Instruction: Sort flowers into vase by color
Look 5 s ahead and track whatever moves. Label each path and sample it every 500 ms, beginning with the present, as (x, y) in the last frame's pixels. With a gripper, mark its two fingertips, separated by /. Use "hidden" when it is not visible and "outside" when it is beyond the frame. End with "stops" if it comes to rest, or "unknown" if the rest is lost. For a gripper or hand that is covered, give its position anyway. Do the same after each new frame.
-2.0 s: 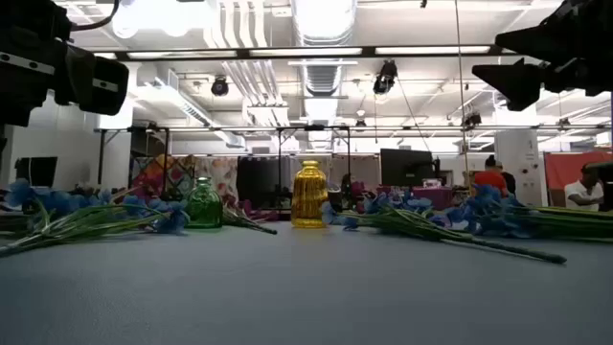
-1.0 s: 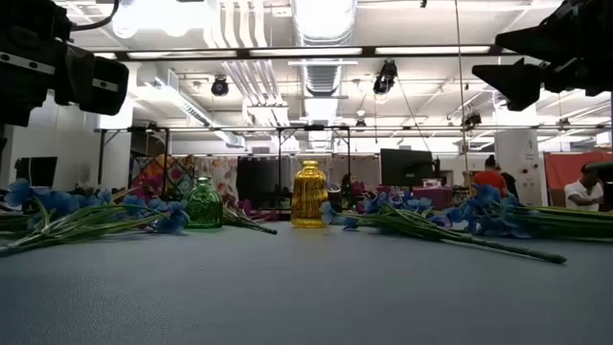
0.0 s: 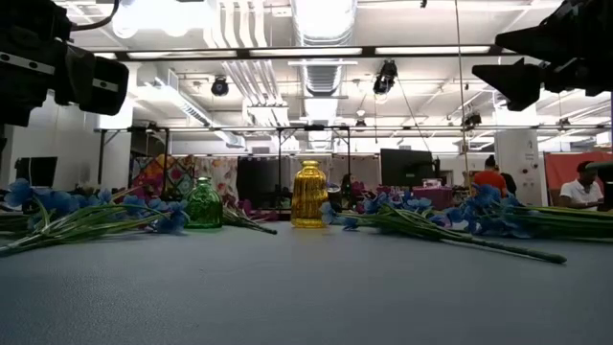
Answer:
robot's left gripper: (57, 51)/outside (59, 50)/outside outside (188, 60)/(183, 24) (174, 72)/(181, 28) (112, 99)/(148, 52) (41, 154)/(102, 138) outside/(11, 168) outside/(35, 194) (25, 228)/(60, 236) (43, 239)/(57, 242)
robot's right gripper: (490, 58)/(470, 82) (490, 57)/(470, 83) (477, 45)/(467, 83) (458, 43)/(454, 77) (446, 78)/(451, 102) (450, 74)/(453, 99) stops

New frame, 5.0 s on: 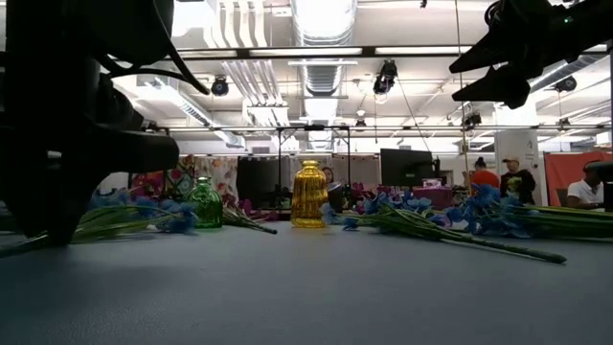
blue flower bunch: (104, 218) (116, 212) (124, 160) (162, 51) (236, 5) (282, 16) (294, 37) (304, 54) (304, 56) (307, 64) (310, 71)
robot's left gripper: (43, 239)/(57, 242) (46, 237)/(48, 238) (31, 168)/(33, 168) (115, 72)/(116, 71) outside (300, 21)/(301, 20) (313, 59)/(313, 59) (310, 80)/(310, 80) (310, 79)/(310, 79) (313, 92)/(314, 92) (314, 101)/(315, 100)
robot's right gripper: (450, 75)/(453, 99) (450, 75)/(453, 99) (450, 75)/(453, 99) (450, 75)/(453, 99) (450, 74)/(452, 99) (447, 83)/(454, 102) stops

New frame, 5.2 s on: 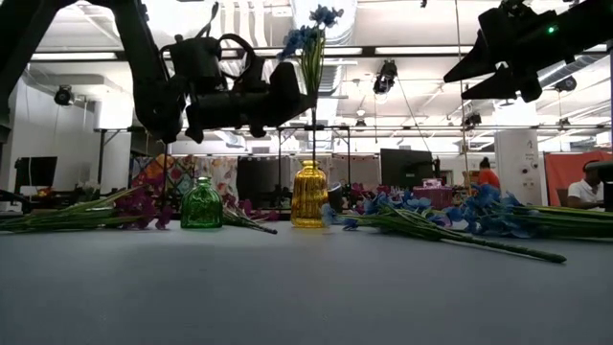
blue flower bunch: (311, 74) (317, 90) (329, 116) stops
robot's left gripper: (314, 102)/(315, 101) (312, 114)/(317, 109) (307, 124)/(317, 115) (282, 114)/(290, 102) (262, 95)/(267, 79) (242, 104)/(248, 91) (244, 84)/(250, 70) (246, 80)/(251, 69) stops
robot's right gripper: (444, 84)/(460, 98) (444, 84)/(460, 98) (444, 84)/(460, 98) (444, 84)/(460, 99) (441, 75)/(452, 97) (475, 127)/(496, 147) (530, 190)/(563, 188) (535, 211)/(572, 207) (532, 231)/(571, 229) (541, 231)/(560, 230) (542, 226)/(544, 226)

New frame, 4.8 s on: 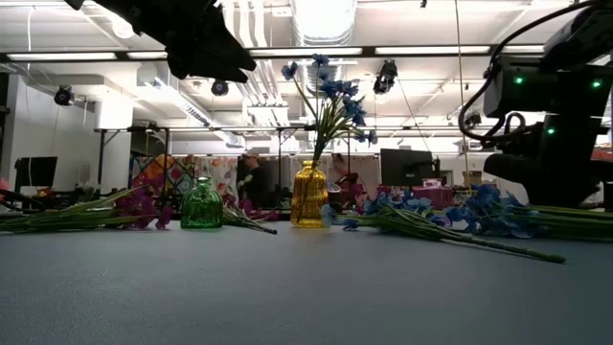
long-stemmed tulip: hidden hidden hidden (445, 86) (430, 65) (430, 72) (426, 84) (423, 94) (422, 99) (419, 104) (404, 116)
robot's left gripper: (246, 79)/(253, 69) (245, 78)/(254, 69) (246, 76)/(256, 63) (242, 78)/(252, 59) (240, 76)/(250, 56) stops
robot's right gripper: (546, 230)/(552, 230) (513, 203)/(513, 203) (453, 132)/(453, 132) (417, 51)/(417, 51) (421, 19)/(421, 19) (423, 44)/(423, 44) (418, 56)/(418, 56) (413, 67)/(413, 68) (413, 75)/(413, 75) (411, 82)/(411, 82) (409, 85)/(416, 87)

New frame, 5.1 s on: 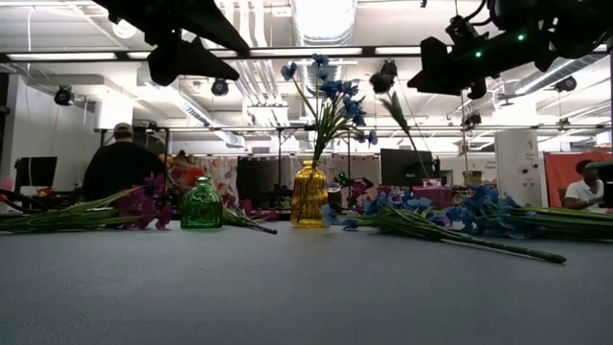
long-stemmed tulip: (401, 119) (390, 109) stops
purple flower bunch: (100, 212) (100, 212) (100, 212) (100, 212) (100, 212) (100, 212) (100, 212) (100, 212) (99, 212) (98, 214) (123, 184)
robot's left gripper: (236, 75)/(245, 52) (215, 68)/(222, 41) (143, 113)/(152, 86) (34, 171)/(54, 169) (5, 183)/(25, 191) outside/(14, 215) outside/(3, 220) outside/(3, 222) outside/(1, 235) outside (69, 187)/(69, 187)
robot's right gripper: (408, 87)/(417, 91) (410, 89)/(422, 93) (414, 81)/(421, 89) (413, 78)/(419, 88) (417, 79)/(423, 89) (419, 82)/(426, 92) (423, 75)/(429, 85) (431, 75)/(436, 85) stops

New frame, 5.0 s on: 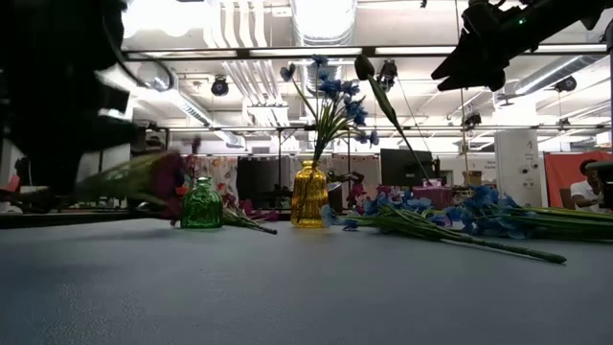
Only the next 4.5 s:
purple flower bunch: (123, 184) (163, 115) (184, 36) (189, 35) (195, 33) (200, 31) (202, 36) (207, 41) (210, 46) (214, 57)
robot's left gripper: (69, 187)/(69, 187) (134, 127)/(134, 127) (171, 54)/(171, 54) outside (220, 25)/(220, 24) (204, 67)/(204, 67) (205, 68)/(205, 68) (210, 78)/(210, 78) (209, 83)/(209, 83) (212, 98)/(212, 98)

